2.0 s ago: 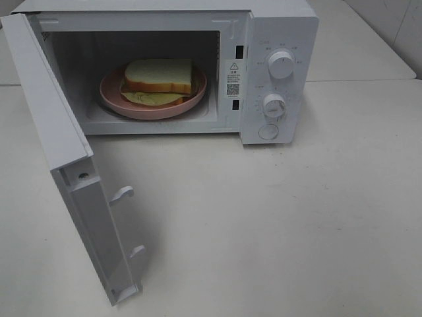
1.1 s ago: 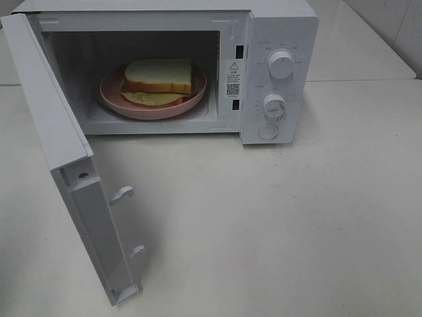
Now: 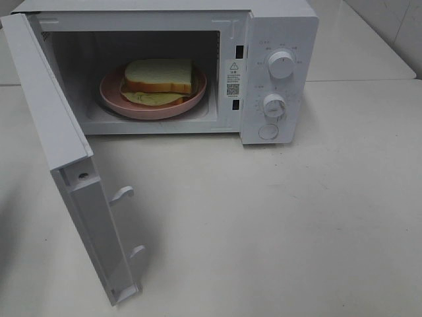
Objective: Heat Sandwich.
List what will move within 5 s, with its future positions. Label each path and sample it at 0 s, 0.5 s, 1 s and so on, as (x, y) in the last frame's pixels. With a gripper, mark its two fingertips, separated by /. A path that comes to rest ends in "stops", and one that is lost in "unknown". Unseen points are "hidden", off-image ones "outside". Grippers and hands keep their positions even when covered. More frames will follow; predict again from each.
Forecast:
white microwave door: (70, 153) (70, 153) (70, 153) (94, 129) (119, 104) (139, 84) (139, 82) stops
left gripper: outside outside (22, 96)/(26, 124) (71, 82)/(79, 108) (120, 67)/(133, 92) (165, 54)/(182, 79) (194, 50)/(213, 75) (218, 48)/(239, 72) (218, 51)/(237, 75) (199, 70)/(220, 91) (167, 104)/(202, 119)

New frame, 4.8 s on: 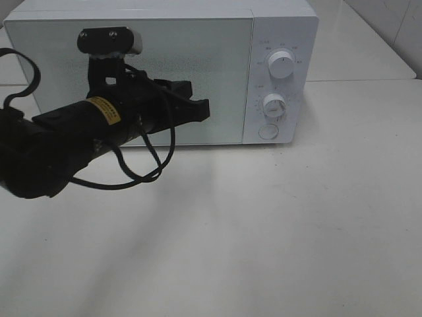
left gripper: (191, 89)/(208, 108) (131, 126)/(191, 136) (142, 141)/(151, 166) (85, 135)/(92, 172) (28, 129)/(33, 178) outside outside outside outside outside outside

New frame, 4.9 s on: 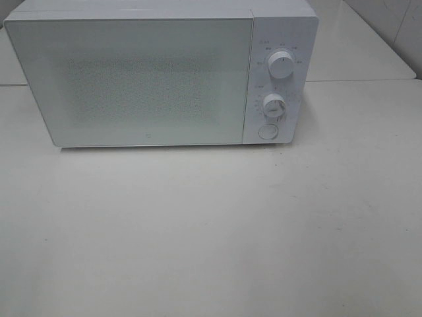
right gripper: outside outside outside outside outside outside outside outside outside (375, 80)/(370, 87) (338, 114)/(326, 118)

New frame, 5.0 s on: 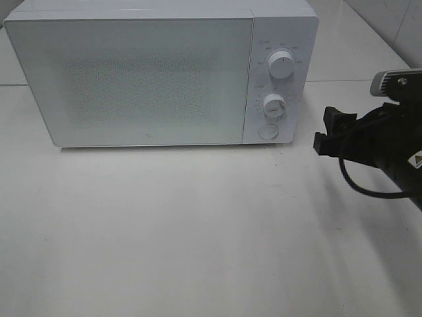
right gripper: (338, 114)/(326, 118) (310, 127)/(292, 127) (294, 117)/(268, 119) (287, 108)/(260, 110) (287, 107)/(258, 108) (286, 107)/(259, 107) (284, 108)/(264, 106) (282, 111)/(266, 103) (278, 113)/(270, 100) (274, 115)/(274, 98) (272, 116)/(277, 96)

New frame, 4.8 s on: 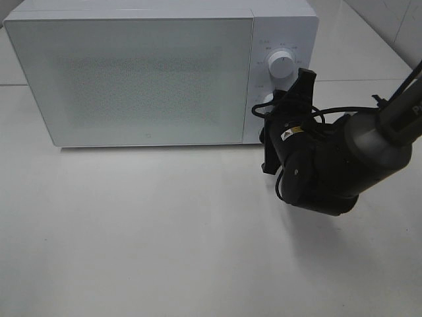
right gripper: (272, 116)/(277, 96) (272, 116)/(277, 96) (272, 118)/(276, 95) (272, 125)/(276, 87) (276, 137)/(276, 94) (285, 164)/(281, 140) (295, 194)/(288, 195) (316, 219)/(309, 234) (365, 221)/(370, 240) outside outside

